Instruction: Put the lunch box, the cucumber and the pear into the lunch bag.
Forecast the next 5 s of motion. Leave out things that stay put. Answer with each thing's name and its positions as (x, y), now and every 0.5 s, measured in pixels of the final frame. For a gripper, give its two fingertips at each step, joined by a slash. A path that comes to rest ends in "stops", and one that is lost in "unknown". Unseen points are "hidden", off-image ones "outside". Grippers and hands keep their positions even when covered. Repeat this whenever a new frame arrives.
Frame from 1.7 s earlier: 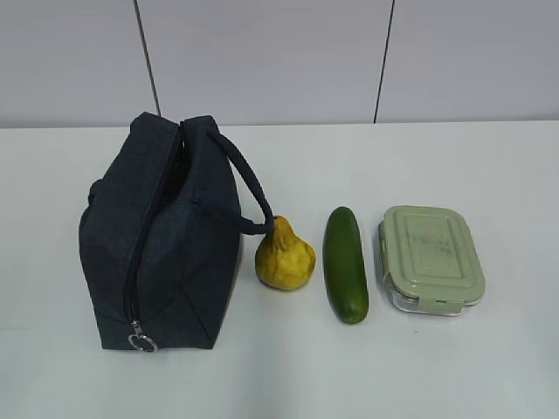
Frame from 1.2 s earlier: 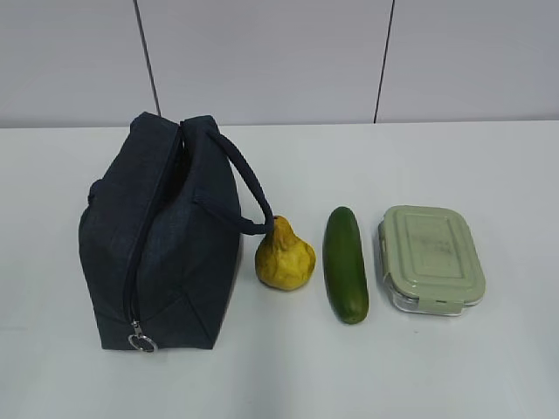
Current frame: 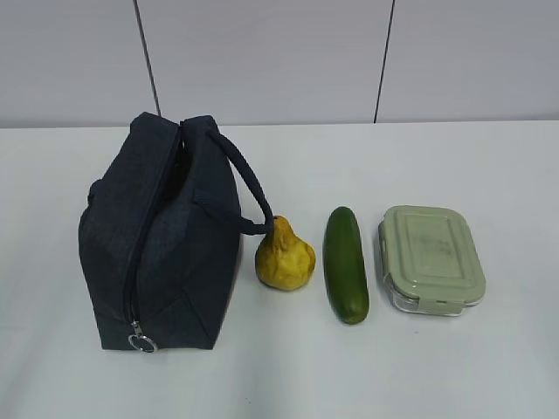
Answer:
robot's left gripper: outside outside (10, 119)/(28, 118) outside/(9, 96) outside/(8, 96) outside/(8, 95) outside/(8, 93) outside/(7, 93) outside/(7, 90) stops
robot's right gripper: outside outside (523, 251)/(548, 248) (477, 226)/(493, 232) (466, 238)/(496, 249) (462, 234)/(484, 247) (465, 238)/(483, 252) (460, 245)/(478, 260) (455, 243)/(472, 257) stops

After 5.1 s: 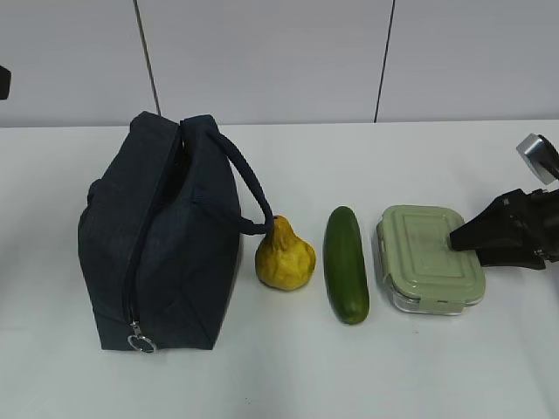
dark blue lunch bag: (162, 234) (162, 234) (162, 234) (162, 234) (162, 234) (162, 234) (162, 233) (161, 229) (159, 226) (155, 223) (150, 221)
green-lidded lunch box: (431, 259) (427, 259) (427, 262) (426, 265) (425, 263) (424, 247) (415, 216) (378, 177) (340, 138) (298, 129) (254, 135)
robot's left gripper: outside/(6, 88) outside/(6, 87) outside/(5, 87) outside/(7, 93) (17, 131)/(36, 131) (58, 158)/(84, 150) (100, 190)/(125, 183) (116, 207)/(128, 206) (118, 198)/(120, 197) (117, 190)/(119, 190) (119, 177)/(120, 176)
robot's right gripper: (454, 244)/(472, 257) (445, 247)/(463, 259) (448, 248)/(460, 256) (447, 248)/(459, 256) (444, 245)/(454, 254) (446, 222)/(456, 231) (444, 203)/(455, 214) (441, 185)/(451, 196) (381, 124)/(391, 133) (303, 88)/(315, 100) (240, 87)/(256, 101)

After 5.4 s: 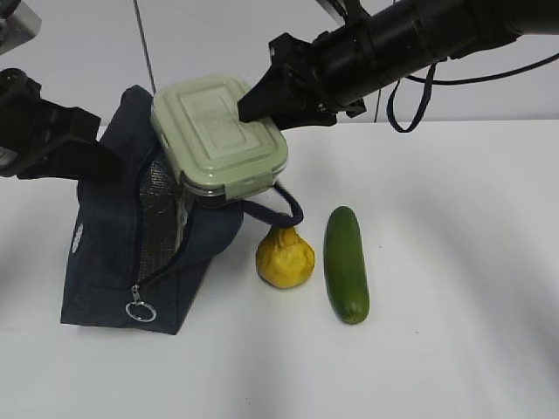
dark blue lunch bag: (145, 220) (145, 220) (144, 220) (150, 220) (145, 224) (137, 228) (134, 232) (135, 236) stops
green-lidded lunch box: (219, 139) (224, 159) (208, 172) (188, 174) (176, 196) (166, 224) (160, 238) (158, 243) stops
robot's right gripper: (243, 112)/(262, 121) (246, 143)/(267, 148) (223, 144)/(245, 150) (194, 142)/(217, 146) (173, 179)/(196, 182) (156, 195)/(182, 194) (143, 196)/(173, 195) (144, 191)/(177, 188) (255, 163)/(286, 159) (331, 192)/(364, 184) (324, 242)/(363, 238)

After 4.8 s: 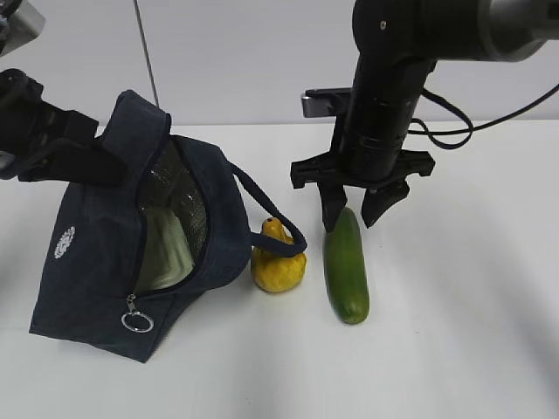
green cucumber: (346, 264) (346, 264) (346, 264) (354, 263) (312, 184) (245, 163) (190, 196) (172, 215) (161, 236) (144, 244) (140, 246)
robot's right gripper: (326, 227)/(361, 223) (319, 251)/(365, 246) (322, 272)/(365, 265) (333, 274)/(363, 267) (313, 167)/(345, 162) (211, 154)/(245, 157) (156, 184)/(191, 187) (145, 201)/(180, 203) (144, 194)/(187, 191) (224, 163)/(262, 150) (264, 162)/(296, 148)

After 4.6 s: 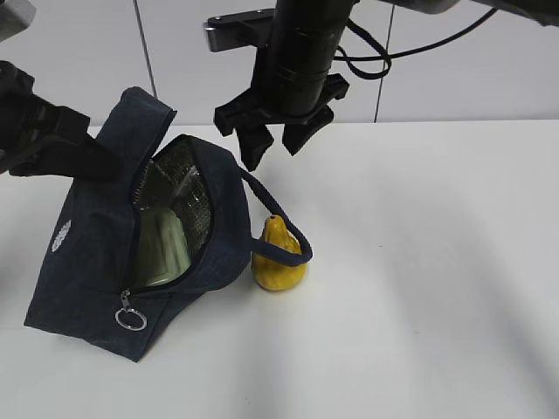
dark blue lunch bag: (135, 237) (135, 237) (135, 237) (135, 237) (135, 237) (134, 237) (134, 237) (134, 237) (134, 237) (136, 232) (139, 225)
yellow pear: (279, 258) (279, 258) (279, 258) (279, 258) (279, 258) (279, 257) (281, 256) (283, 254) (274, 223) (258, 177) (246, 142)
robot's right gripper: (248, 164)/(284, 150) (269, 171)/(300, 157) (261, 204)/(292, 191) (260, 234)/(291, 220) (259, 235)/(290, 220) (254, 243)/(285, 228) (264, 236)/(281, 228) (267, 235)/(284, 227) (262, 206)/(278, 198) (245, 129)/(263, 122) (236, 113)/(255, 107)

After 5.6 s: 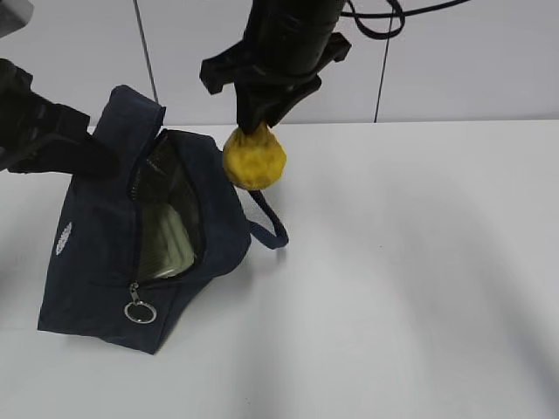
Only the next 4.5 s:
dark blue lunch bag: (137, 227) (137, 227) (137, 227) (137, 228) (137, 228) (142, 225) (154, 219) (201, 222) (236, 226) (243, 230)
green-lidded lunch box: (157, 241) (157, 241) (157, 241) (157, 242) (157, 242) (161, 240) (170, 236) (217, 236) (259, 241) (270, 244)
yellow pear: (254, 155) (188, 165) (168, 216) (166, 238) (166, 237) (166, 235) (166, 232) (197, 251) (222, 254) (230, 255)
robot's left gripper: (116, 168)/(117, 168) (116, 167)/(117, 167) (116, 167)/(117, 167) (116, 168)/(117, 168) (116, 169)/(118, 169) (116, 170)/(118, 170) (114, 178)/(116, 178) (150, 195)/(151, 195) (174, 204)/(175, 204) (188, 189)/(190, 188)
robot's right gripper: (245, 125)/(264, 118) (186, 125)/(207, 121) (166, 189)/(187, 181) (158, 190)/(202, 173) (217, 166)/(258, 145) (213, 213)/(243, 199) (238, 184)/(239, 184) (272, 170)/(272, 169) (316, 188)/(316, 187) (309, 192)/(312, 190)

